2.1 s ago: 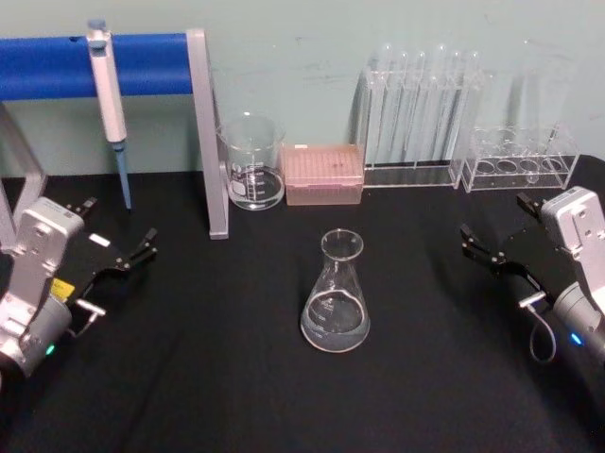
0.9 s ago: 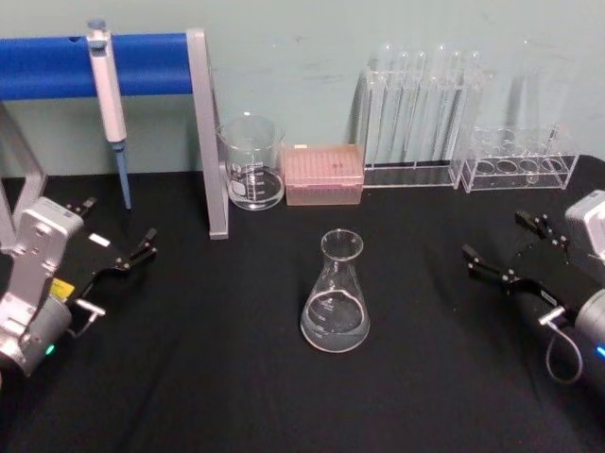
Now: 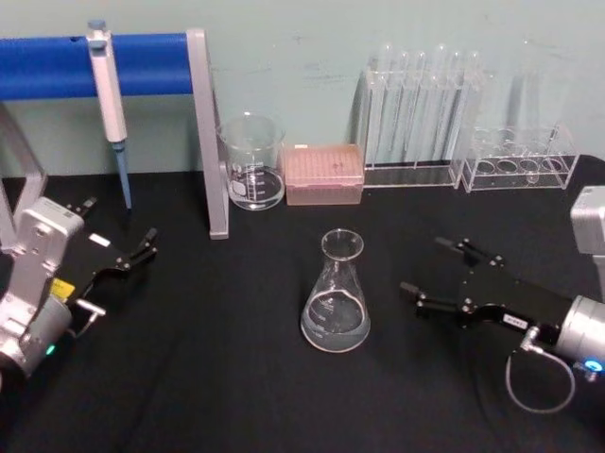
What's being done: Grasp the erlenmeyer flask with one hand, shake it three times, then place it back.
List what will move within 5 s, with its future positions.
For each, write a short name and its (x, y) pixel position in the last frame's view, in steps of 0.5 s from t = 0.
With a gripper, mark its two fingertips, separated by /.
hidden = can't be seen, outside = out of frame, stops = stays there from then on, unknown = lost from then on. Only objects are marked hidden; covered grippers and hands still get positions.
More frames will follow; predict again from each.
glass erlenmeyer flask: (336, 293) (336, 293) (336, 293) (336, 293) (336, 293) (336, 293) (336, 293) (336, 292) (337, 290) (337, 290) (349, 250)
robot's right gripper: (407, 289)/(440, 246) (366, 297)/(393, 252) (344, 287)/(369, 242) (330, 279)/(355, 235) (325, 279)/(349, 236) (325, 277)/(350, 234) (325, 277)/(350, 235) (326, 273)/(347, 238) (331, 265)/(342, 245) (331, 265)/(342, 245) (342, 223)/(356, 205)

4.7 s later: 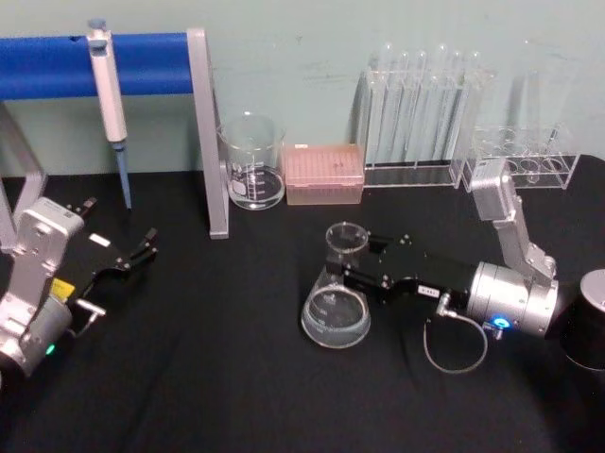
glass erlenmeyer flask: (337, 287) (357, 226) (400, 181) (363, 200) (326, 220) (301, 233) (324, 219) (412, 194) (471, 189) (430, 204) (346, 227)
robot's right gripper: (333, 262)/(344, 243) (355, 197)/(372, 180) (398, 153)/(421, 138) (414, 149)/(439, 136) (349, 177)/(370, 158) (287, 217)/(303, 192) (311, 195)/(330, 174) (413, 160)/(438, 147) (485, 156)/(513, 147) (435, 170)/(460, 158) (341, 199)/(361, 181)

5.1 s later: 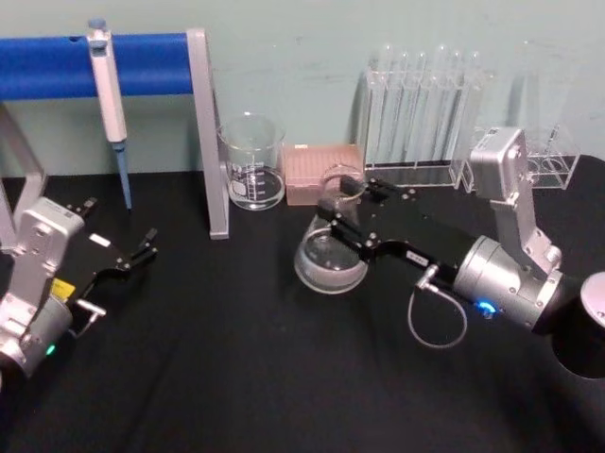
glass erlenmeyer flask: (333, 231) (318, 243) (378, 211) (427, 203) (423, 205) (368, 219) (337, 231) (331, 244) (334, 267) (333, 275) (331, 280)
robot's right gripper: (328, 205)/(347, 185) (311, 218)/(328, 196) (374, 184)/(395, 168) (441, 171)/(464, 159) (423, 176)/(446, 163) (366, 191)/(385, 174) (333, 204)/(350, 186) (327, 217)/(343, 198) (328, 241)/(342, 222) (325, 251)/(339, 231) (323, 254)/(338, 235)

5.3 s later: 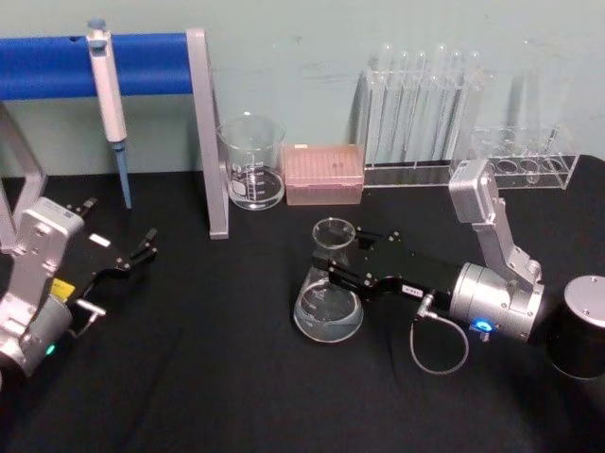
robot's right gripper: (321, 256)/(335, 237) (320, 260)/(334, 241) (320, 264)/(334, 245) (320, 264)/(334, 246) (320, 265)/(334, 246) (314, 276)/(341, 238) (313, 277)/(343, 236) (323, 283)/(352, 242) (348, 322)/(374, 277) (401, 287)/(434, 251) (413, 207)/(461, 181)

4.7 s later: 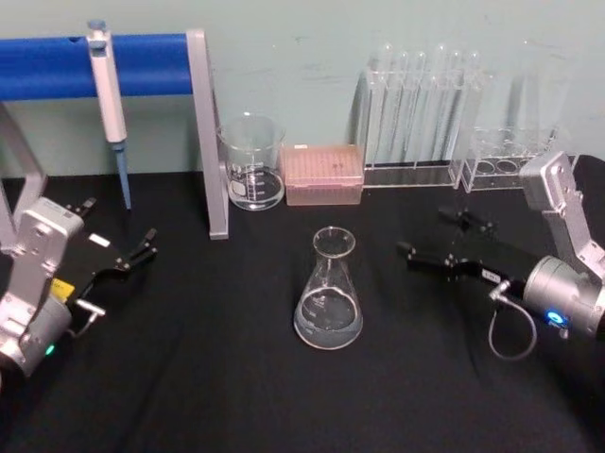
robot's right gripper: (404, 251)/(443, 218) (418, 194)/(469, 173) (422, 220)/(474, 208) (416, 228)/(467, 215) stops

